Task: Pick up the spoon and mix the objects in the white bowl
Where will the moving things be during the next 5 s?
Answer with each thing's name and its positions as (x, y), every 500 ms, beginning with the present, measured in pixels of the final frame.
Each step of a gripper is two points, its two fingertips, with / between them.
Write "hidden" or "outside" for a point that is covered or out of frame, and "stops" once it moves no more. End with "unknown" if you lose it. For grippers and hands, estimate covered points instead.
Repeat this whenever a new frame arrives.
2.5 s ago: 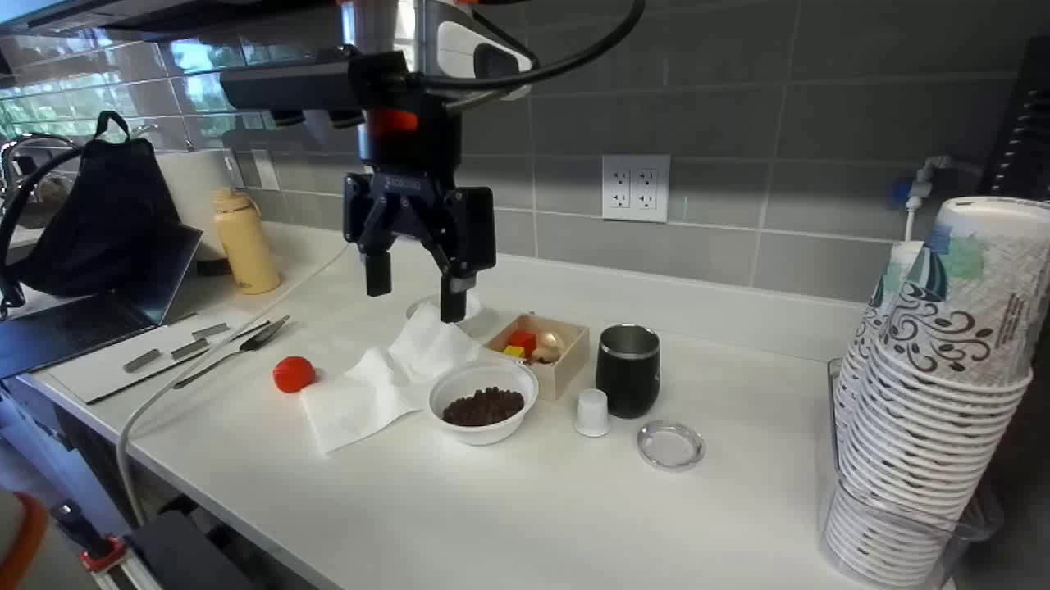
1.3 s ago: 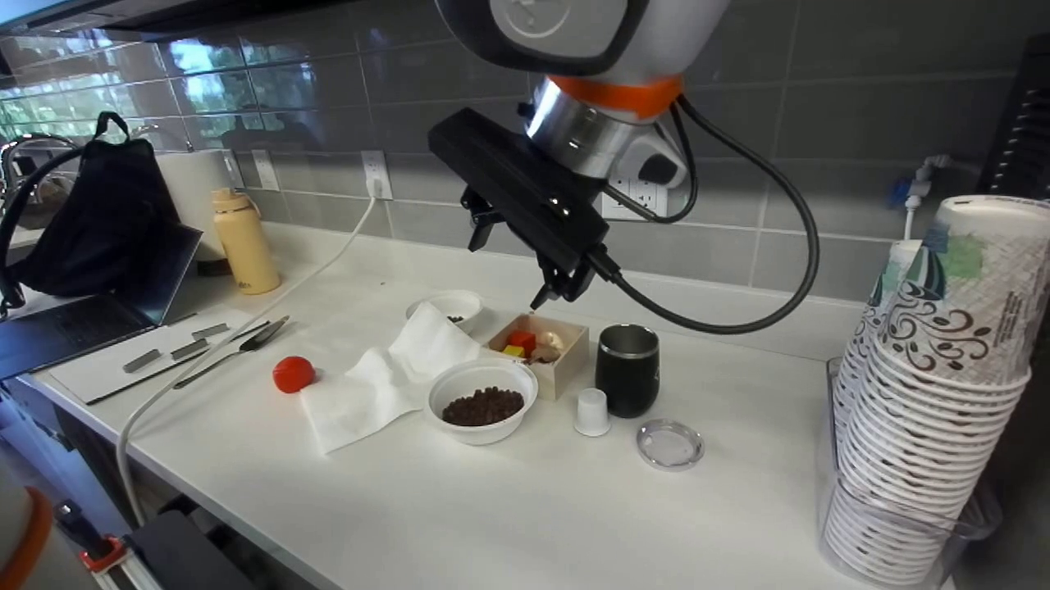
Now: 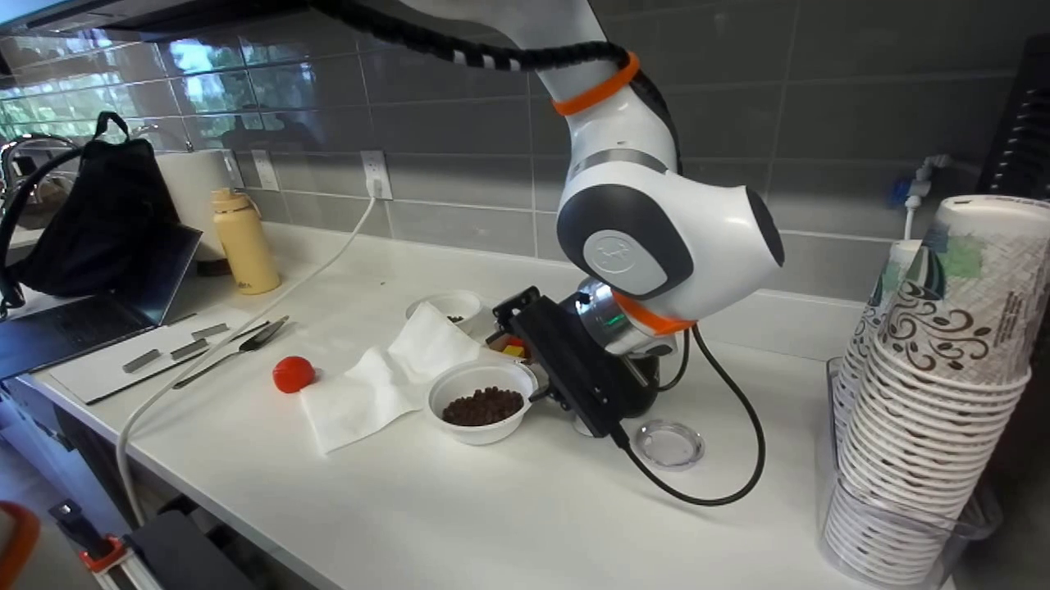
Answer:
metal spoon: hidden hidden hidden hidden hidden hidden (517, 339) (485, 362) (483, 389) (475, 400) (465, 404)
gripper: (529, 397)/(490, 344) (537, 391)/(498, 340) (535, 382)/(500, 336) (523, 371)/(510, 353) (523, 365)/(521, 363) (527, 344)/(525, 342) (508, 336)/(506, 334) (469, 358)/(467, 356) (460, 386)/(457, 384) (486, 404)/(483, 402) (458, 400)/(456, 398)

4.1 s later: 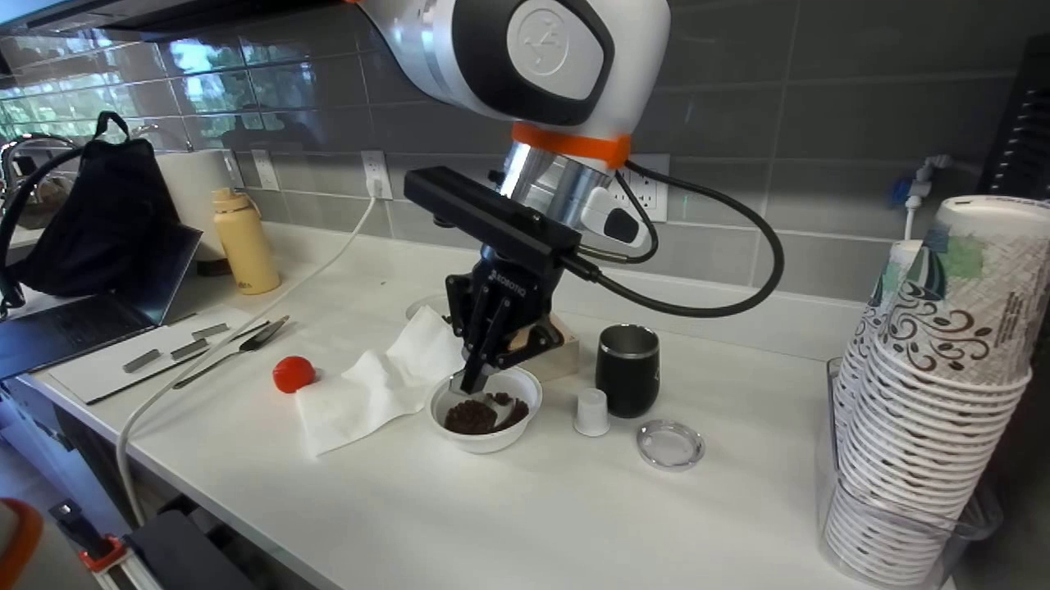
metal spoon: (482, 397) (472, 401) (463, 405) (463, 398) (497, 397) (460, 404) (463, 404) (470, 404) (468, 405) (480, 397) (506, 386)
white bowl of brown pieces: (486, 408) (477, 411) (469, 413) (469, 412) (484, 405) (461, 409) (467, 412) (475, 414) (475, 416) (474, 408) (485, 401)
gripper: (472, 391)/(469, 389) (481, 407)/(478, 405) (451, 395)/(448, 393) (450, 387)/(448, 385) (485, 393)/(482, 391) (451, 397)/(448, 395) (419, 389)/(417, 387) (463, 391)/(460, 390) (459, 388)/(456, 387) (463, 372)/(460, 371) (506, 370)/(503, 370)

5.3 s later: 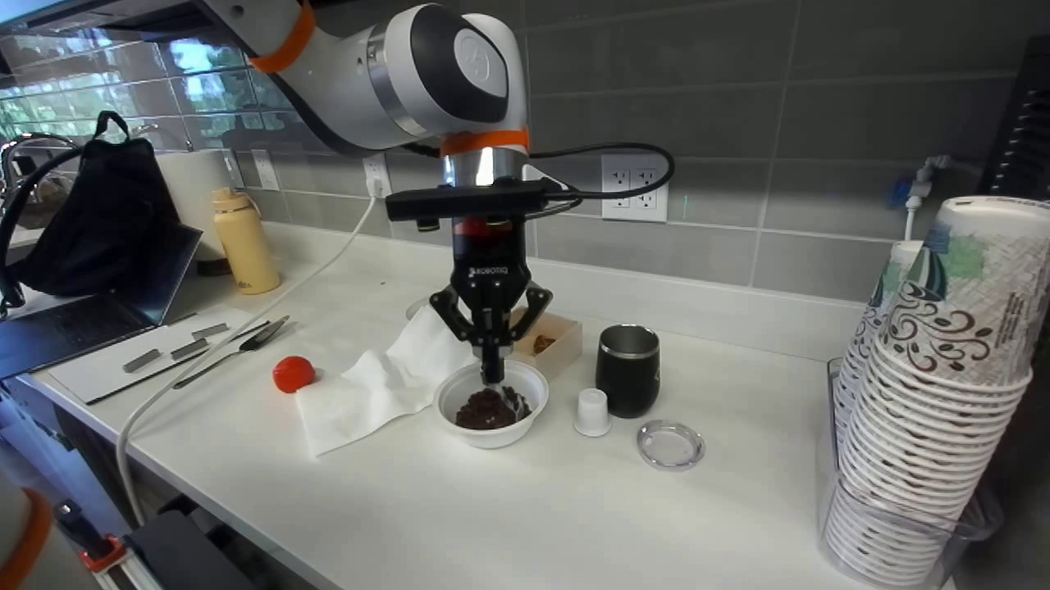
metal spoon: (505, 392) (470, 392) (466, 392) (475, 384) (440, 395) (444, 389) (486, 374) (498, 387) (484, 390) (471, 393) (467, 380)
white bowl of brown pieces: (492, 403) (461, 406) (458, 406) (459, 406) (459, 406) (458, 408) (462, 405) (479, 405) (474, 408) (469, 411) (466, 414)
gripper: (498, 381)/(494, 381) (465, 380)/(461, 379) (457, 374)/(454, 373) (473, 370)/(470, 370) (439, 373)/(435, 372) (443, 368)/(439, 368) (486, 356)/(483, 356) (488, 371)/(485, 371) (435, 379)/(432, 378) (445, 377)/(441, 377) (460, 368)/(456, 368)

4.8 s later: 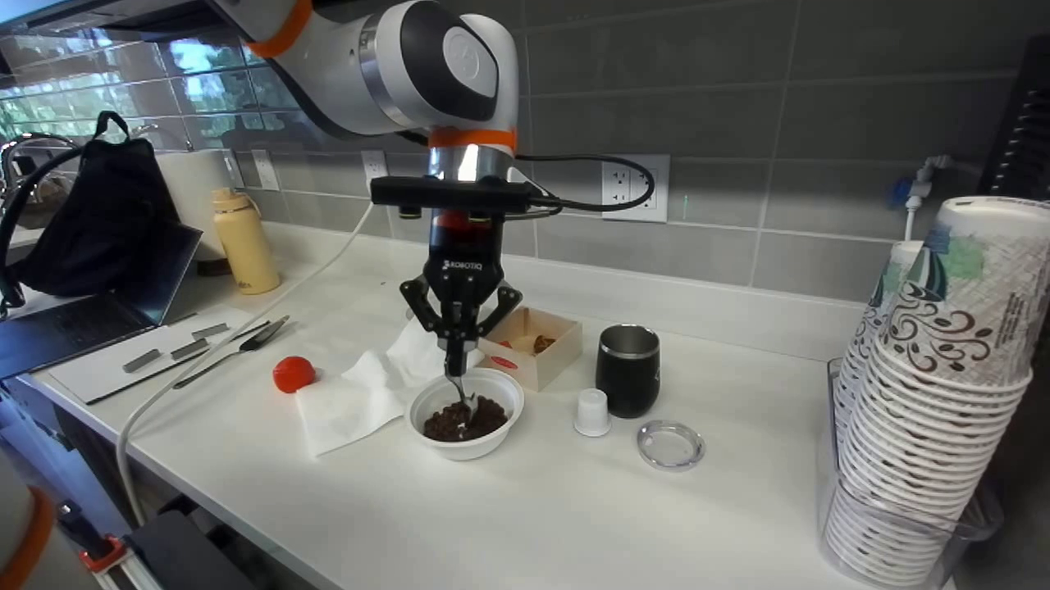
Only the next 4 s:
metal spoon: (463, 395) (476, 356) (521, 294) (541, 303) (535, 319) (529, 336) stops
gripper: (459, 374)/(456, 374) (466, 335)/(463, 335) (515, 279)/(512, 279) (534, 304)/(531, 304) (526, 329)/(523, 329) (515, 339)/(513, 338) (535, 348)/(511, 342) (550, 335)/(497, 323) (518, 330)/(458, 318)

